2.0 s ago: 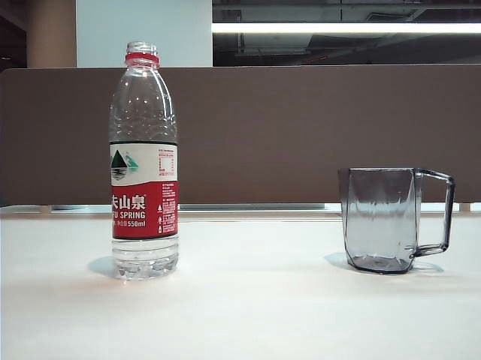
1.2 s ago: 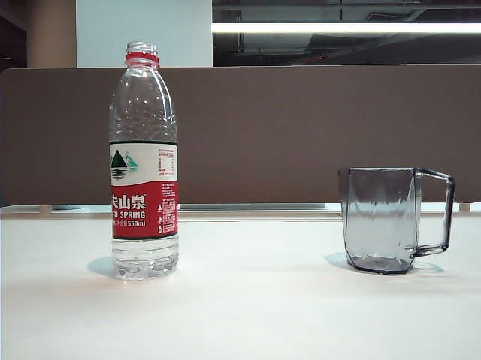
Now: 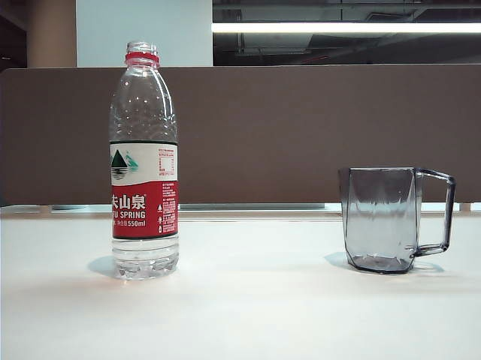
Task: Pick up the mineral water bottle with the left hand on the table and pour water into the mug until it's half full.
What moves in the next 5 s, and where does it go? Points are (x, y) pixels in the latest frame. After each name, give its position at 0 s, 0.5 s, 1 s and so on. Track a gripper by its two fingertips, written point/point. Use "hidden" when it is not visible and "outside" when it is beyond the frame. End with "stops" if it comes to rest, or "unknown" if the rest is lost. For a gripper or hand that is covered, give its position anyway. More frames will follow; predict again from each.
clear water bottle with red label: (144, 165) (144, 165) (144, 165) (144, 165) (144, 165) (144, 165) (145, 165) (147, 165) (153, 165) stops
robot's left gripper: outside outside (29, 59)/(54, 45) (60, 84)/(102, 52) (116, 132)/(149, 101) (135, 146)/(164, 117) (145, 160)/(174, 137) (154, 159)/(180, 134) (174, 158)/(200, 136) (171, 158)/(199, 137) (175, 155)/(193, 141)

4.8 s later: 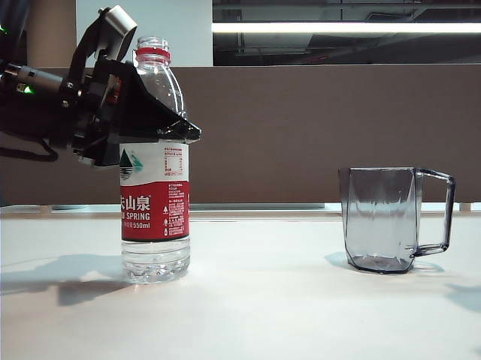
clear water bottle with red label: (154, 165) (155, 165) (171, 155) (181, 145) (197, 130) (225, 137) (252, 152) (271, 152) (284, 154) (283, 161) (282, 154)
robot's left gripper: (172, 157)/(197, 139) (175, 155)/(193, 141) (170, 153)/(194, 142) (191, 134)/(218, 123) (207, 117)/(236, 105) (242, 136)/(274, 136) (264, 138)/(294, 148) (287, 146)/(315, 164) (295, 139)/(318, 162) (295, 150)/(313, 180) (290, 145)/(302, 177)

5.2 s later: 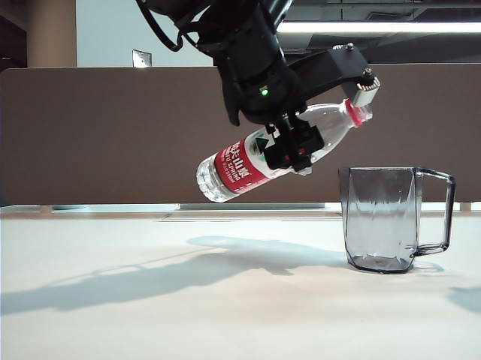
clear water bottle with red label: (282, 150) (294, 155) (296, 155) (294, 154) (292, 152) (292, 150) (290, 149) (290, 148) (291, 145) stops
robot's left gripper: (296, 136)/(308, 168) (307, 139)/(318, 173) (303, 142)/(313, 177) (305, 139)/(310, 175) (308, 137)/(310, 175) (307, 137)/(308, 174) (305, 136)/(305, 174) (305, 134)/(305, 172) stops

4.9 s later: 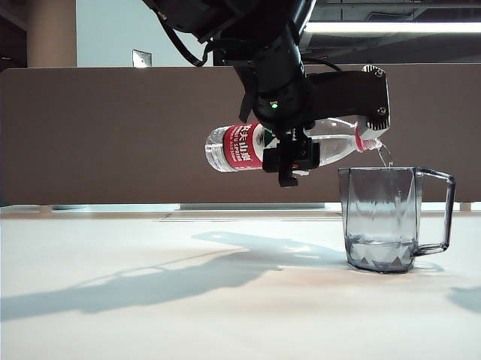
clear water bottle with red label: (291, 144) (289, 143) (288, 143) (287, 143) (287, 142) (287, 141) (282, 141) (277, 139) (268, 116) (229, 129) (206, 152)
robot's left gripper: (306, 132)/(305, 170) (304, 131)/(302, 169) (304, 131)/(302, 169) (304, 131)/(301, 169) (303, 131)/(299, 168) (303, 129)/(301, 167) (297, 135)/(300, 158) (289, 130)/(299, 149) (284, 99)/(303, 111) (235, 121)/(254, 120) (224, 136)/(239, 131)

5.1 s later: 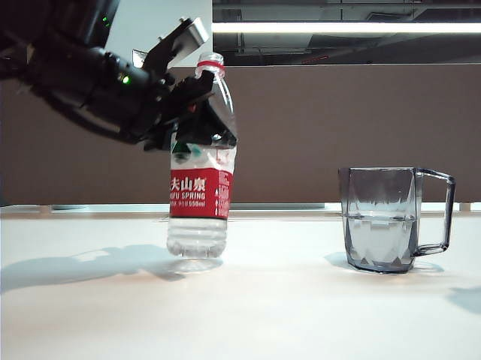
clear water bottle with red label: (203, 159) (196, 165) (198, 165) (199, 165) (193, 164) stops
robot's left gripper: (218, 149)/(234, 144) (211, 155)/(227, 150) (207, 162)/(240, 153) (204, 172)/(246, 161) (192, 149)/(233, 137) (178, 143)/(220, 133) (153, 129)/(191, 118) (123, 56)/(126, 54) (68, 22)/(71, 19) (6, 32)/(10, 29) outside

